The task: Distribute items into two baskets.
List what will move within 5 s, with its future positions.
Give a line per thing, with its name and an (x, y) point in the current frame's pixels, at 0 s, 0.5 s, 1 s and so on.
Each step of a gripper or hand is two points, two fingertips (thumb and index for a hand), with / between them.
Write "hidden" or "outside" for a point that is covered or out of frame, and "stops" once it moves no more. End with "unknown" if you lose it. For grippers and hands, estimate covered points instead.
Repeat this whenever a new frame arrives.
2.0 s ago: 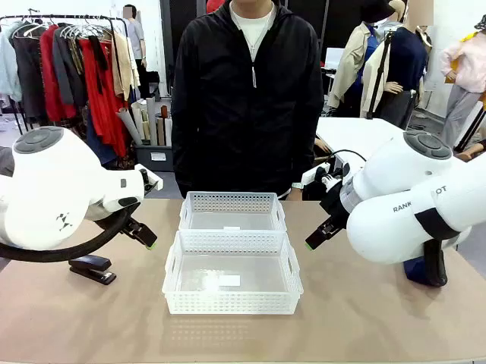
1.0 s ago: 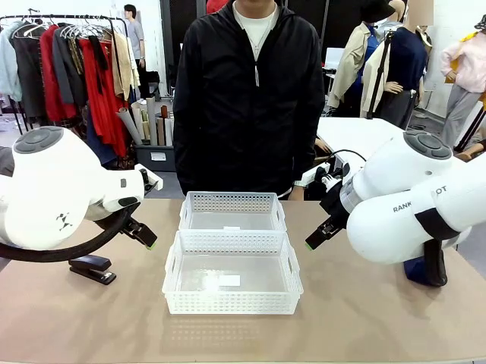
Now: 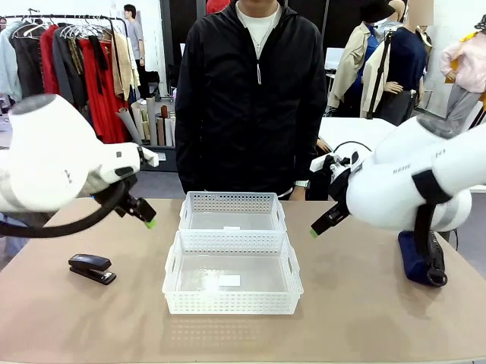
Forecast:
hand on the right: (290, 208)/(292, 217) (291, 208)/(293, 217) (292, 208)/(294, 217) (293, 207)/(295, 216) (295, 206)/(298, 215) (294, 199)/(301, 206) (342, 171)/(341, 179) (361, 184)/(390, 195) (358, 194)/(393, 204) (352, 191)/(388, 200) (353, 191)/(389, 201)
robot's left gripper: (152, 226)/(126, 214) (128, 185)/(106, 185) (87, 166)/(68, 173) (40, 141)/(26, 148) (36, 158)/(24, 165) (30, 151)/(18, 157) (26, 147)/(16, 154) stops
robot's right gripper: (336, 220)/(313, 234) (354, 197)/(337, 203) (383, 190)/(371, 191) (422, 183)/(415, 179) (445, 182)/(445, 172) (453, 178)/(455, 166) (457, 183)/(459, 169) stops

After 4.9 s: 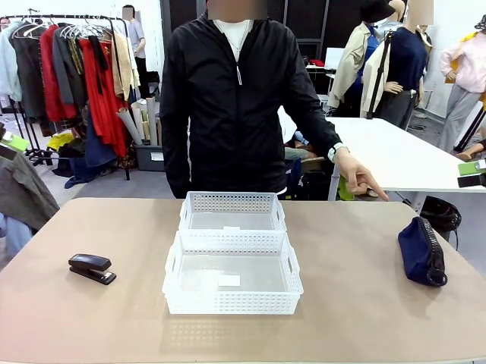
hand on the right: (352, 190)/(388, 200) (357, 193)/(392, 204) (361, 196)/(395, 208) (361, 197)/(395, 209) (362, 197)/(395, 209) (362, 198)/(396, 210) stops
robot's right gripper: (457, 183)/(458, 170) (457, 183)/(458, 170) (457, 183)/(458, 170) (447, 189)/(444, 173) (437, 199)/(425, 181) (440, 208)/(418, 191) (452, 217)/(424, 206) (457, 215)/(425, 209) (454, 215)/(420, 209) (451, 221)/(417, 216) (441, 235)/(408, 229)

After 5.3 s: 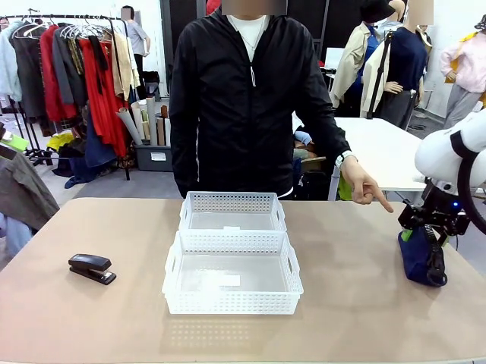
navy blue zippered pouch: (422, 253) (422, 253) (422, 253) (420, 253) (420, 253) (421, 245) (427, 221) (434, 195) (443, 183) (447, 182) (448, 181)
hand on the right: (358, 201)/(393, 212) (357, 200)/(392, 210) (349, 197)/(377, 207) (313, 196)/(319, 206) (292, 205)/(296, 213) (289, 205)/(293, 214) (292, 205)/(296, 214) (296, 205)/(300, 214) (296, 205)/(300, 214) (294, 206)/(297, 215) (292, 207)/(295, 216)
robot's right gripper: (438, 244)/(405, 238) (433, 248)/(405, 244) (424, 250)/(412, 248) (417, 249)/(415, 248) (417, 249)/(416, 249) (417, 246)/(416, 246) (424, 214)/(423, 214) (432, 186)/(431, 187) (435, 187)/(436, 187) (440, 185)/(440, 185) (441, 185)/(441, 186)

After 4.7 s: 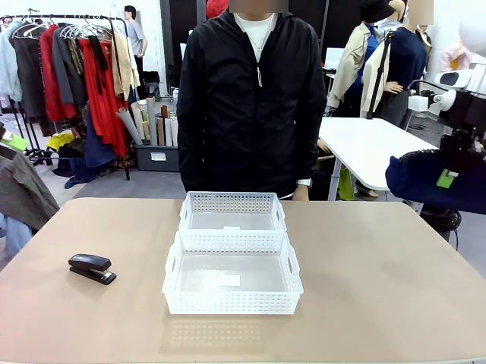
navy blue zippered pouch: (448, 181) (448, 181) (448, 181) (448, 181) (448, 181) (448, 181) (431, 178) (413, 171) (395, 164) (377, 156) (356, 161)
hand on the left: outside outside (251, 147)/(242, 158) (251, 159)/(229, 179) (248, 160)/(227, 180) (248, 162)/(229, 184) (248, 163)/(228, 185) (250, 164)/(229, 186) stops
hand on the right: (292, 206)/(295, 215) (291, 207)/(294, 216) (289, 207)/(292, 216) (287, 206)/(290, 215) (283, 206)/(286, 215) (283, 206)/(286, 215) (285, 208)/(288, 217) (287, 208)/(290, 217) stops
robot's right gripper: (441, 185)/(441, 186) (441, 185)/(441, 186) (441, 185)/(441, 186) (441, 185)/(441, 186) (441, 185)/(441, 186) (441, 185)/(441, 186) (428, 182)/(428, 183) (406, 170)/(407, 171) (389, 163)/(389, 164) (371, 159)/(372, 160) (353, 162)/(353, 163)

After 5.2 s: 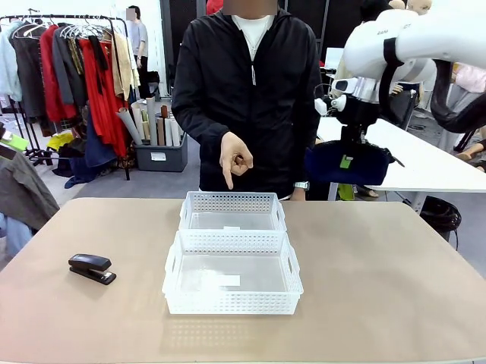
navy blue zippered pouch: (348, 163) (326, 167) (312, 177) (307, 186) (336, 188) (365, 190) (382, 192) (382, 192) (382, 192) (381, 192) (374, 195)
hand on the left: (251, 167)/(231, 188) (250, 168)/(231, 188) (265, 112)/(251, 107) (277, 68)/(266, 43) (275, 72)/(265, 48) (274, 76)/(263, 53) (274, 80)/(264, 59) (269, 120)/(255, 115) (257, 180)/(238, 203) (253, 186)/(235, 213) (250, 185)/(233, 211)
robot's right gripper: (344, 166)/(344, 166) (323, 169)/(323, 170) (308, 180)/(309, 181) (307, 187)/(308, 187) (378, 193)/(379, 193) (378, 197)/(379, 197) (379, 196)/(379, 197) (378, 196)/(379, 197) (378, 196)/(379, 197) (378, 196)/(379, 197) (371, 196)/(372, 196)

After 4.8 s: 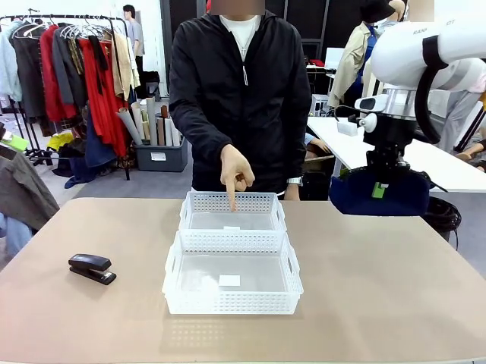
navy blue zippered pouch: (379, 192) (367, 200) (355, 209) (343, 217) (321, 216) (298, 215) (274, 221) (250, 227) (235, 236) (233, 248) (231, 260)
hand on the right: (284, 206)/(287, 215) (287, 206)/(290, 215) (290, 207)/(293, 216) (292, 207)/(295, 216) outside outside outside outside (294, 210)/(297, 219) stops
robot's right gripper: (377, 196)/(378, 197) (363, 202)/(364, 202) (353, 219)/(354, 220) (340, 221)/(341, 222) (321, 221)/(322, 222) (296, 220)/(296, 221) (256, 224)/(256, 225) (238, 228)/(239, 228) (232, 241)/(232, 242) (232, 256)/(232, 257) (228, 269)/(228, 269)

